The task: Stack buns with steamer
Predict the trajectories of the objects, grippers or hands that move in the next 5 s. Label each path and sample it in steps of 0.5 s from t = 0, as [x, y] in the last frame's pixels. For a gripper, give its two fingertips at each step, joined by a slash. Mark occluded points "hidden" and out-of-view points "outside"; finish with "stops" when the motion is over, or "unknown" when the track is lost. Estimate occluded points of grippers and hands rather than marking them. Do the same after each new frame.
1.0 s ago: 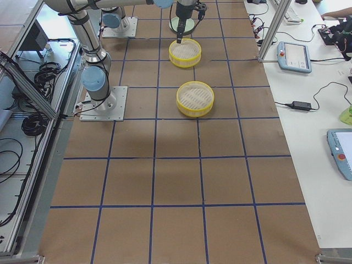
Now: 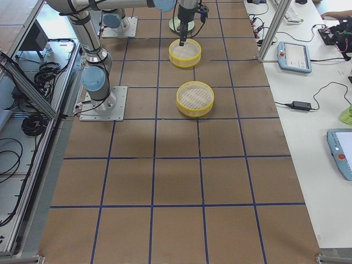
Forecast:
yellow steamer basket: [195, 99] [195, 99] [195, 99] [195, 99] [195, 99] [194, 99] [193, 99] [193, 95] [192, 81] [190, 68] [189, 57]
white bun: hidden hidden [183, 23] [183, 23] [183, 20] [183, 16] [183, 12] [184, 12] hidden hidden hidden
left gripper: outside outside [186, 21]/[186, 18] [186, 23]/[185, 20] [186, 21]/[186, 18] [186, 16]/[186, 14] [186, 12]/[186, 10] [188, 12]/[187, 10] [188, 33]/[187, 30] [187, 40]/[186, 37] [185, 33]/[185, 29]
right gripper: [181, 46]/[182, 42] [189, 76]/[190, 71] [197, 105]/[197, 100] [197, 116]/[197, 111] [197, 116]/[197, 112] [197, 115]/[197, 112] [197, 114]/[197, 112] [197, 111]/[197, 109] [195, 95]/[195, 93] [192, 81]/[192, 79] [189, 69]/[189, 67]

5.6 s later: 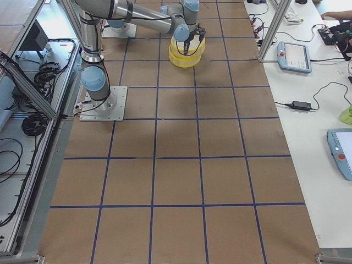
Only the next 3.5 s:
left gripper: [183, 24]/[183, 21] [183, 23]/[183, 20] [183, 22]/[183, 20] [185, 27]/[185, 24] [187, 36]/[187, 33] [189, 40]/[189, 37] [189, 35]/[189, 32] [189, 30]/[189, 27]
right gripper: [185, 55]/[185, 53] [186, 56]/[186, 53] [186, 57]/[186, 54] [185, 54]/[185, 50] [184, 46]/[184, 42] [183, 41]/[184, 37] stops

